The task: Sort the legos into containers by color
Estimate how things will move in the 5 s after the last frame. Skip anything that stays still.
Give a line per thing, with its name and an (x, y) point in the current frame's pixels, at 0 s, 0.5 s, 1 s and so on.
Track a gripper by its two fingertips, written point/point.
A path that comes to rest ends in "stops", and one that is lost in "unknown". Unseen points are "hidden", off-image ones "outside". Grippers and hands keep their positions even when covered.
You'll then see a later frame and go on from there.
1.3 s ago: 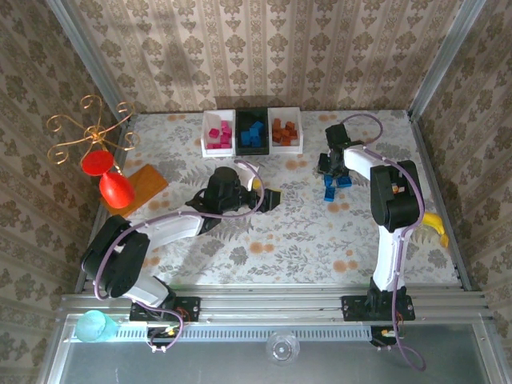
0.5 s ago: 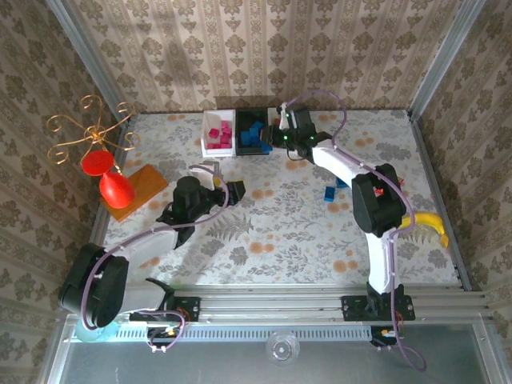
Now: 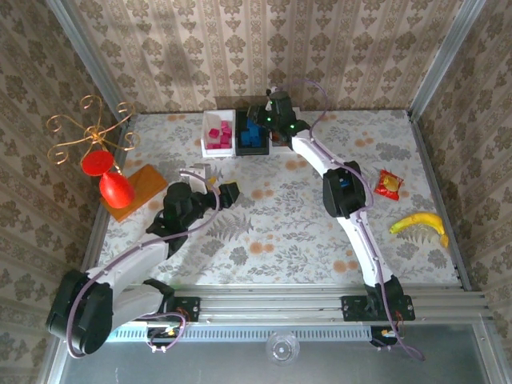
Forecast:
small blue lego brick: hidden hidden hidden (330, 194) hidden hidden hidden (254, 133) stops
robot's left gripper: (216, 178)/(236, 181) (214, 180)/(235, 183) (231, 183)/(251, 189) (258, 180)/(276, 191) (251, 179)/(270, 189) (215, 175)/(236, 178) (210, 178)/(232, 181) (215, 181)/(236, 184) (244, 179)/(263, 186) (245, 180)/(264, 187) (242, 177)/(261, 183)
robot's right gripper: (252, 111)/(256, 113) (249, 111)/(262, 114) (300, 142)/(318, 145) (322, 191)/(341, 194) (312, 188)/(320, 189) (259, 140)/(265, 141) (250, 122)/(260, 123) (272, 133)/(289, 133) (339, 163)/(361, 171) (327, 170)/(348, 176) (324, 182)/(343, 185)

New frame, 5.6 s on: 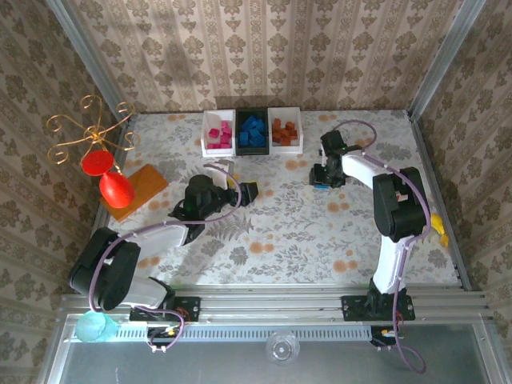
wide blue lego brick: (322, 183) hidden hidden (254, 130) stops
robot's left gripper: (238, 176)/(257, 182) (217, 170)/(237, 173) (211, 171)/(232, 174) (205, 173)/(227, 174) (169, 166)/(195, 161) (144, 169)/(172, 161) (143, 177)/(172, 171) (149, 179)/(178, 177) stops
robot's right gripper: (314, 182)/(327, 183) (259, 139)/(270, 140) (246, 120)/(258, 121) (252, 117)/(271, 117) (314, 145)/(345, 142) (353, 156)/(383, 160) (343, 160)/(372, 161) (340, 168)/(369, 166) (345, 175)/(374, 174) (342, 177)/(369, 176) (341, 175)/(368, 174)

